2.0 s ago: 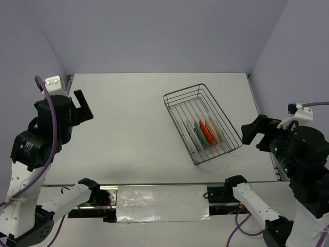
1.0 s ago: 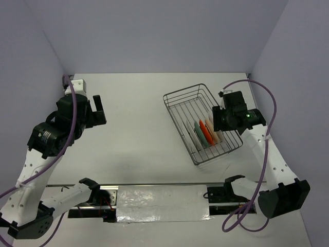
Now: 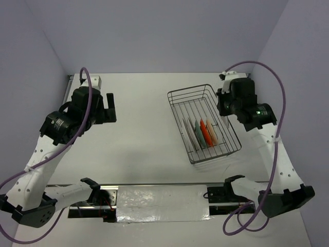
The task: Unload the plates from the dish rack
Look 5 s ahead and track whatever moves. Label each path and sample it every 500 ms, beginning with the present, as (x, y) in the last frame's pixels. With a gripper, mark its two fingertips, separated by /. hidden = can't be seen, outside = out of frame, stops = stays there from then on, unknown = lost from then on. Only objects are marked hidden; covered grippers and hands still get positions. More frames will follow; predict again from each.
white plate with red characters: (222, 109) (180, 109) (162, 113) (143, 104) (124, 99) (126, 103) stops
white plate with dark rings: (189, 135) (189, 135) (189, 135) (189, 135) (189, 135) (189, 135) (189, 135) (189, 135) (189, 133) (187, 128) (172, 99)
robot's left gripper: (93, 113)/(114, 112) (127, 96)/(141, 87) (139, 114)/(149, 104) (130, 106)/(130, 106) (112, 102)/(112, 102) (106, 113)/(115, 103) (91, 118)/(106, 108) (91, 131)/(107, 123) (93, 134)/(109, 126) (94, 134)/(110, 126) (112, 113)/(125, 104)
robot's right gripper: (218, 107)/(218, 106) (184, 122)/(184, 121) (162, 126)/(162, 125) (157, 128)/(165, 107) (188, 110)/(208, 100) (182, 129)/(201, 124) (180, 128)/(186, 126) (181, 128)/(185, 126) (184, 131)/(187, 129) (181, 126)/(182, 126) (168, 100)/(168, 99)

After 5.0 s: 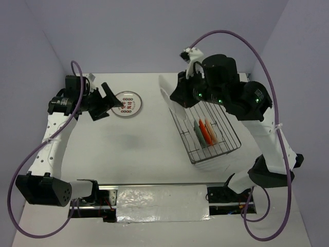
white plate with dark rings: (172, 98) (171, 114) (146, 107) (134, 109) (126, 103) stops
white plate with orange sunburst: (193, 134) (193, 134) (193, 134) (193, 134) (193, 134) (193, 134) (193, 134) (194, 133) (194, 130) (188, 121) (176, 115)
robot's left gripper: (109, 114)/(122, 105) (120, 112)/(129, 98) (125, 113)/(131, 103) (122, 109)/(122, 109) (113, 101)/(113, 101) (108, 110)/(119, 100) (103, 112)/(116, 103) (102, 120)/(117, 113) (104, 120)/(118, 113) (107, 109)/(121, 101) (128, 96)/(135, 82)
robot's right gripper: (170, 97)/(171, 97) (165, 124)/(165, 124) (142, 119)/(142, 119) (144, 123)/(155, 104) (195, 114)/(215, 105) (187, 130)/(207, 125) (183, 129)/(196, 125) (187, 126)/(192, 124) (188, 128)/(189, 128) (186, 99)/(186, 99) (169, 124)/(169, 123)

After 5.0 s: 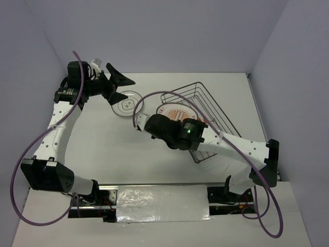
white plate with orange sunburst: (177, 115) (153, 104) (134, 102) (126, 101) (126, 103) (129, 103) stops
robot's left gripper: (128, 97)/(135, 83) (136, 108)/(143, 100) (125, 101)/(125, 100) (116, 99)/(117, 98) (111, 108)/(122, 99) (103, 112)/(117, 104) (110, 116)/(125, 110) (110, 124)/(125, 119) (110, 125)/(126, 120) (112, 121)/(127, 116) (127, 101)/(136, 87)
robot's right gripper: (169, 124)/(170, 123) (148, 117)/(148, 116) (152, 121)/(163, 102) (196, 115)/(216, 104) (190, 124)/(210, 118) (190, 130)/(203, 126) (196, 127)/(204, 124) (194, 127)/(200, 125) (196, 128)/(197, 128) (192, 114)/(193, 114) (169, 117)/(169, 116)

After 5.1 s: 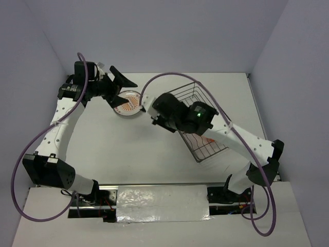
teal patterned plate: hidden (155, 103) (143, 114) (138, 138) (135, 139) stops
orange plate: (206, 129) (206, 129) (206, 129) (206, 129) (206, 129) (206, 129) (206, 127) (201, 110) (170, 112) (152, 104) (143, 117)
robot's left gripper: (129, 100)/(137, 86) (141, 104)/(144, 100) (131, 113)/(131, 113) (123, 137)/(132, 132) (110, 142)/(126, 136) (114, 133)/(130, 129) (115, 133)/(131, 129) (118, 122)/(134, 116) (130, 98)/(142, 85) (139, 106)/(145, 99) (133, 118)/(133, 118)
robot's right gripper: (167, 121)/(168, 120) (150, 112)/(150, 111) (155, 119)/(169, 102) (194, 115)/(209, 111) (199, 130)/(207, 127) (200, 128)/(207, 125) (201, 127)/(202, 126) (198, 106)/(198, 106) (168, 122)/(168, 121) (147, 116)/(148, 115) (159, 124)/(171, 108)

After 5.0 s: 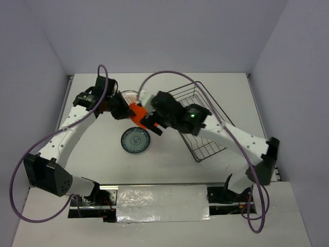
orange plate: (143, 116) (133, 139) (136, 139) stops
cream plate with dark patch: hidden (213, 127) (213, 127) (213, 127) (213, 126) (204, 121) (170, 114) (155, 121) (147, 115) (138, 125) (133, 139)
robot's left gripper: (134, 115)/(134, 115) (124, 138)/(125, 137) (116, 149)/(130, 141) (109, 133)/(125, 126) (109, 137)/(125, 132) (109, 136)/(126, 131) (123, 111)/(137, 101) (131, 116)/(141, 106) (131, 119)/(135, 116) (126, 123)/(126, 123) (120, 135)/(126, 132)
robot's right gripper: (155, 125)/(166, 107) (187, 119)/(206, 109) (195, 127)/(213, 122) (205, 128)/(217, 125) (207, 126)/(210, 125) (208, 113)/(209, 112) (168, 123)/(169, 123) (150, 130)/(150, 130) (143, 125)/(144, 124) (149, 134)/(157, 114) (173, 125)/(188, 111)

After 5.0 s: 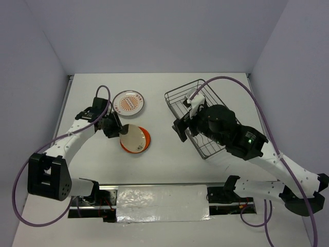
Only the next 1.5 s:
robot's left gripper: (120, 135)/(126, 132) (105, 141)/(122, 135) (70, 118)/(90, 109) (66, 130)/(85, 119)
robot's right gripper: (173, 125)/(188, 111) (191, 116)/(211, 112) (220, 121)/(242, 123) (240, 128)/(260, 133)

